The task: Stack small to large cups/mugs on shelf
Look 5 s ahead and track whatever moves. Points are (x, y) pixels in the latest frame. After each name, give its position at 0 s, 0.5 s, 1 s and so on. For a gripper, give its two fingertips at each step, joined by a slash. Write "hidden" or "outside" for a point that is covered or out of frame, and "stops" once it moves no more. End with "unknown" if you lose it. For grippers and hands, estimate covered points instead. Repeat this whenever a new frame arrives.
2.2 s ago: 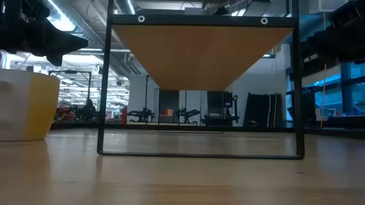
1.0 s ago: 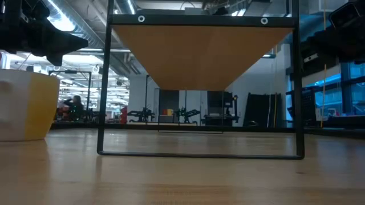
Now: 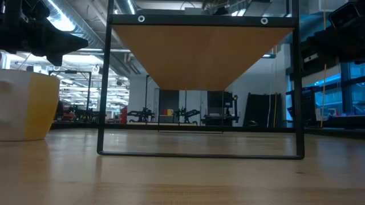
right gripper: (289, 48)/(298, 73) (289, 48)/(298, 73) (289, 48)/(298, 73) (289, 48)/(298, 73) (289, 49)/(300, 74) (290, 38)/(303, 72) (297, 13)/(304, 59) (310, 1)/(307, 45) (305, 6)/(309, 47) (299, 11)/(312, 49) outside

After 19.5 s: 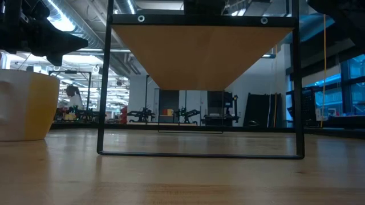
wooden shelf with black metal frame: (201, 71) (201, 71) (201, 71) (201, 71) (201, 71) (201, 71) (201, 71) (201, 71) (202, 70) (211, 67) (211, 67)
left gripper: (88, 43)/(59, 65) (88, 43)/(59, 65) (88, 43)/(59, 65) (88, 43)/(59, 65) (86, 28)/(61, 60) (86, 5)/(62, 36) (115, 3)/(87, 34) (151, 7)/(119, 38) (169, 29)/(141, 53) (171, 31)/(145, 54) outside

